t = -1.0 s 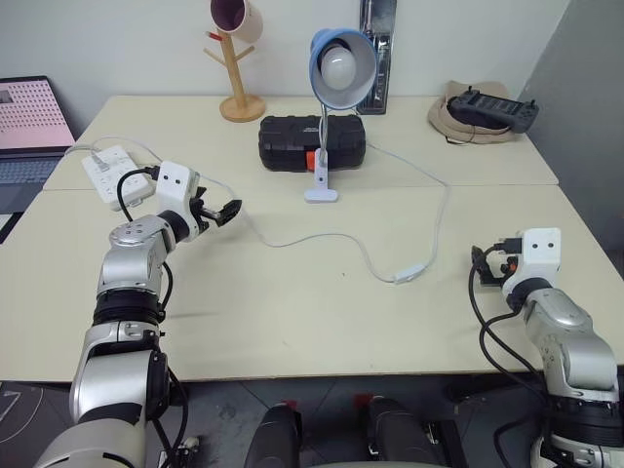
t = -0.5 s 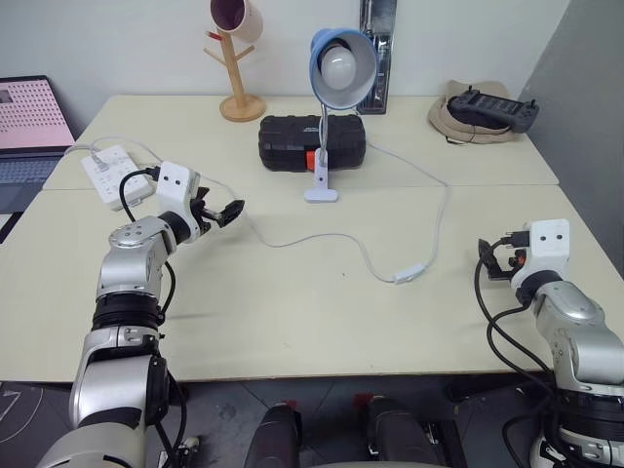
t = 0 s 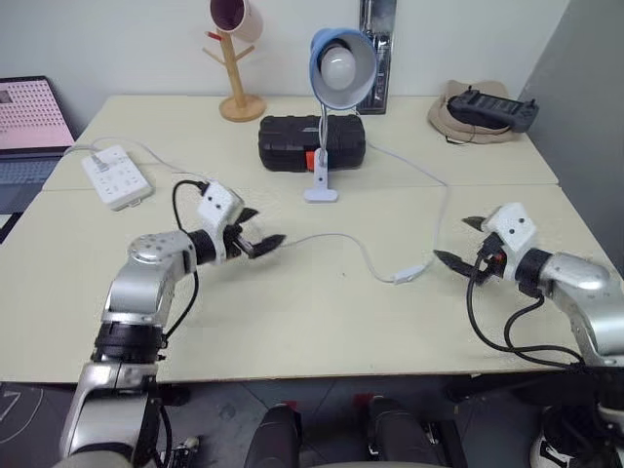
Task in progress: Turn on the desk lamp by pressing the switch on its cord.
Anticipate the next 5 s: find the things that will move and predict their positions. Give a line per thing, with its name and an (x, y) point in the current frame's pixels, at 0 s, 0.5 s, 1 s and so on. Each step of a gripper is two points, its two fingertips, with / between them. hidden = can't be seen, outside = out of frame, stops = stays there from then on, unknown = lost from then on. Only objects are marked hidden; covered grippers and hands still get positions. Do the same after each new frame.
white inline cord switch: (409, 274) (409, 274) (409, 274) (406, 275) (397, 258) (386, 223) (380, 219) (378, 221) (378, 228) (373, 226) (360, 231)
left gripper: (285, 236)/(258, 212) (316, 285)/(298, 248) (325, 306)/(311, 264) (326, 311)/(313, 270) (334, 299)/(320, 265) (360, 239)/(349, 234) (385, 220)/(382, 217) (385, 214)/(382, 212) (382, 213)/(379, 211) (372, 218)/(367, 214) (331, 234)/(317, 214)
right gripper: (434, 252)/(461, 219) (418, 280)/(421, 240) (417, 289)/(413, 255) (414, 278)/(413, 266) (408, 266)/(410, 257) (398, 235)/(401, 232) (393, 232)/(395, 230) (390, 234)/(393, 232) (388, 241)/(391, 239) (385, 239)/(388, 237) (370, 240)/(372, 235)

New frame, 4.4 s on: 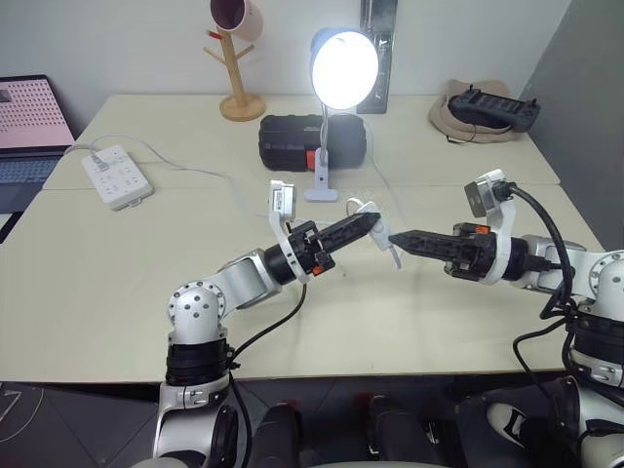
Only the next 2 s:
white inline cord switch: (375, 225) (363, 230) (350, 235) (348, 242) (350, 247)
left gripper: (380, 215)/(377, 214) (339, 230)/(327, 214) (297, 246)/(277, 215) (274, 246)/(252, 211) (263, 240)/(244, 204)
right gripper: (388, 239)/(391, 237) (373, 240)/(375, 235) (358, 241)/(359, 234) (363, 250)/(368, 226) (383, 251)/(395, 215)

